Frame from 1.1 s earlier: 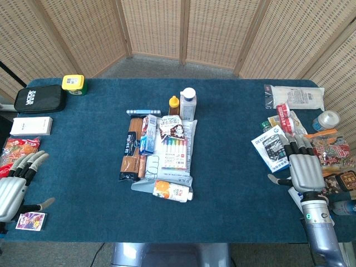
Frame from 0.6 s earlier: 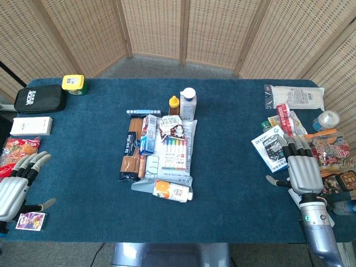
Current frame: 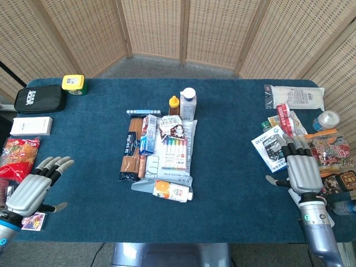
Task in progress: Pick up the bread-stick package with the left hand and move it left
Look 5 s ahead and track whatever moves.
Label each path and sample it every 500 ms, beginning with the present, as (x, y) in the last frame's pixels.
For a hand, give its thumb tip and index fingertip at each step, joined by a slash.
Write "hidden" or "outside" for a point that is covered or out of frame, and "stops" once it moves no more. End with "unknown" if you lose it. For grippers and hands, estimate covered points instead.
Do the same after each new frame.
brown and navy bread-stick package: (132, 148) (132, 148) (132, 148) (132, 148) (129, 147) (121, 146) (112, 145) stops
left robot hand: (67, 204)/(73, 161) (84, 202)/(99, 164) (107, 203)/(127, 167) (119, 205)/(140, 174) (115, 204)/(136, 173) (97, 201)/(115, 168) (68, 192)/(78, 155) (76, 182)/(81, 144) (94, 172)/(97, 137) (104, 166)/(106, 131) (114, 161)/(114, 130)
right robot hand: (266, 176)/(277, 136) (269, 175)/(280, 135) (273, 175)/(286, 135) (276, 175)/(291, 135) (279, 176)/(296, 136) (278, 177)/(296, 137) (277, 177)/(294, 137) (277, 178)/(294, 138) (279, 179)/(297, 139) (281, 180)/(299, 140) (283, 181)/(301, 141)

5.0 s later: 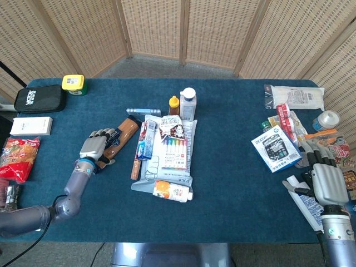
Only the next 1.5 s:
brown and navy bread-stick package: (112, 145) (113, 144) (110, 141) (95, 117)
left robot hand: (114, 161)/(114, 130) (113, 156)/(116, 133) (106, 151)/(107, 132) (89, 131)/(88, 107)

